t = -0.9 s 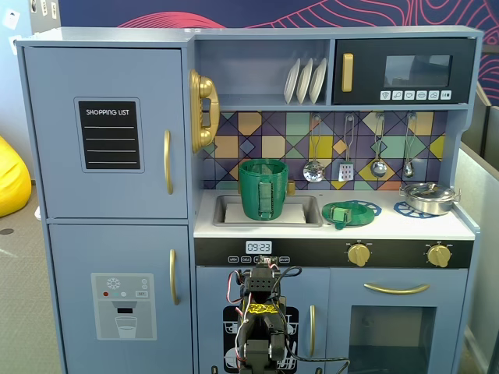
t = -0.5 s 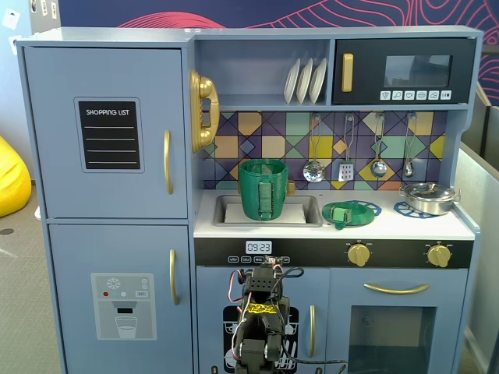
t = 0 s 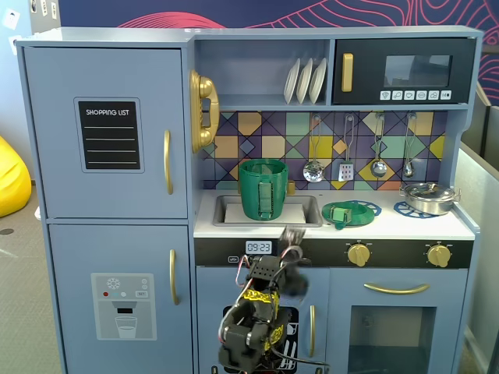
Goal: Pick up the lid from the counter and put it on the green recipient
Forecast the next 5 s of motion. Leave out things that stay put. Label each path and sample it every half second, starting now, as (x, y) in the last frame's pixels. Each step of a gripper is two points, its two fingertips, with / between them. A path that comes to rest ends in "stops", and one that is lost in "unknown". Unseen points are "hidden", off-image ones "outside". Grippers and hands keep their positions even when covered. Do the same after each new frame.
green plastic lid: (348, 214) (348, 214) (348, 214) (348, 214) (328, 196) (295, 167) (270, 150) (266, 155) (265, 162) stops
black robot gripper: (287, 270)/(302, 279) (322, 221)/(345, 221) (327, 218)/(346, 219) (332, 215)/(347, 217) (316, 197)/(328, 199) (285, 170)/(297, 171) (263, 155)/(275, 155) (261, 159)/(273, 159) (261, 163)/(274, 163) stops

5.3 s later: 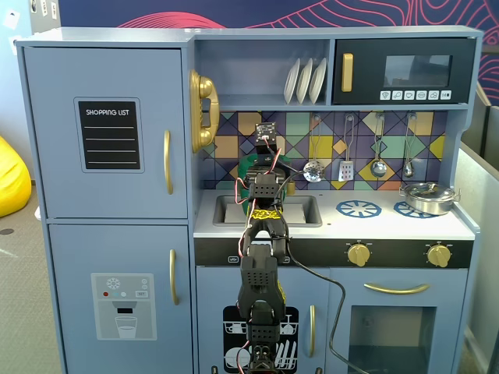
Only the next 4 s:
black robot gripper: (261, 166)/(274, 166) (257, 163)/(271, 163) (258, 161)/(275, 161) (260, 158)/(281, 158) (262, 177)/(284, 176) (264, 228)/(280, 228) (266, 279)/(276, 279) (265, 279)/(274, 279) (263, 279)/(269, 279)

